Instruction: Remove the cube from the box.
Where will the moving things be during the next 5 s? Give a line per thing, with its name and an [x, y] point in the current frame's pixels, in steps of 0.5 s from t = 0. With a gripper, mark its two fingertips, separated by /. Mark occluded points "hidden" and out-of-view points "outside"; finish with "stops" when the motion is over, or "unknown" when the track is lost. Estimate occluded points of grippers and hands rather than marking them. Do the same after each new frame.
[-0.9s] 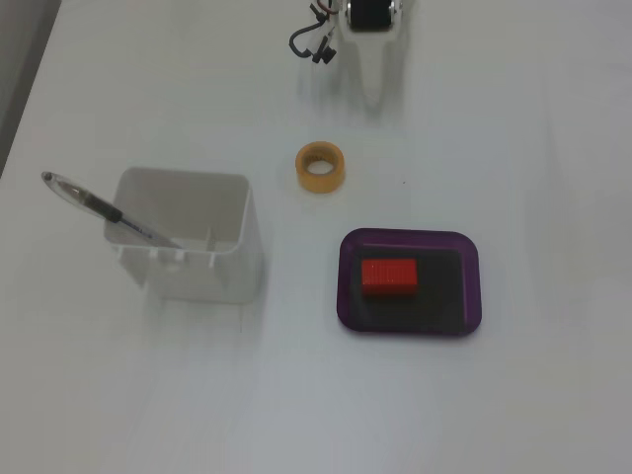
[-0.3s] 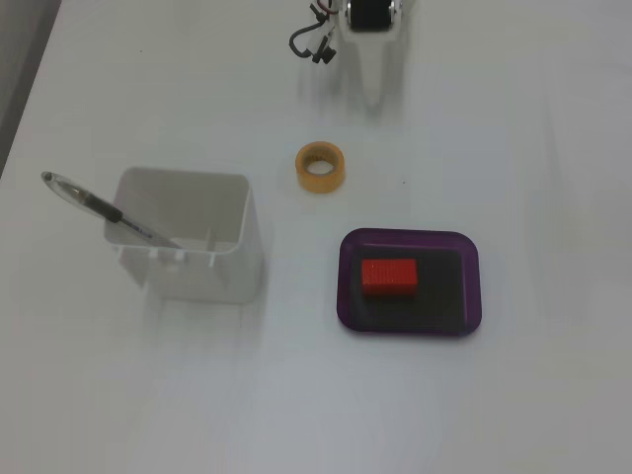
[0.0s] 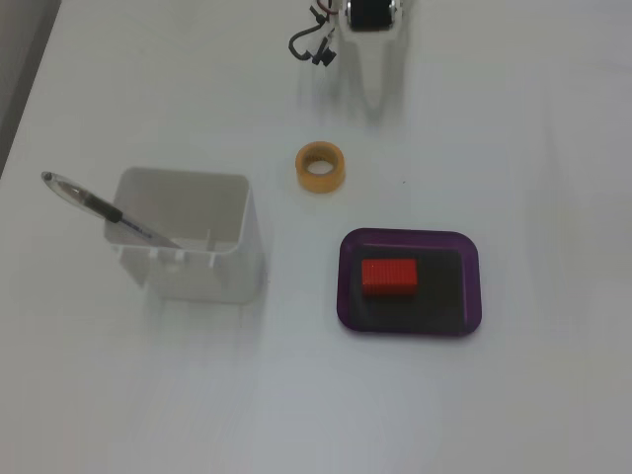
red block: [389, 277] [389, 277] [389, 277] [389, 277] [389, 277] [389, 274] [391, 208] [394, 165] [396, 168] [399, 172] [400, 175]
gripper: [375, 106]/[375, 106] [380, 84]/[380, 84] [383, 106]/[383, 117] [393, 197]/[393, 217] [393, 260]/[393, 283] [393, 274]/[393, 292] [399, 248]/[399, 255] [415, 146]/[416, 153] [408, 166]/[409, 173] [404, 173]/[405, 179] [405, 174]/[408, 192]

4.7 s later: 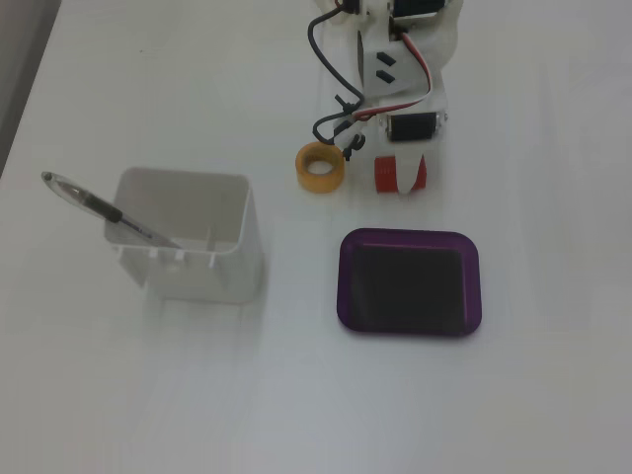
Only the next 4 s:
gripper: [404, 174]/[406, 184] [409, 152]/[413, 169] [401, 58]/[402, 65] [374, 86]/[371, 92] [370, 98]/[370, 100] stops

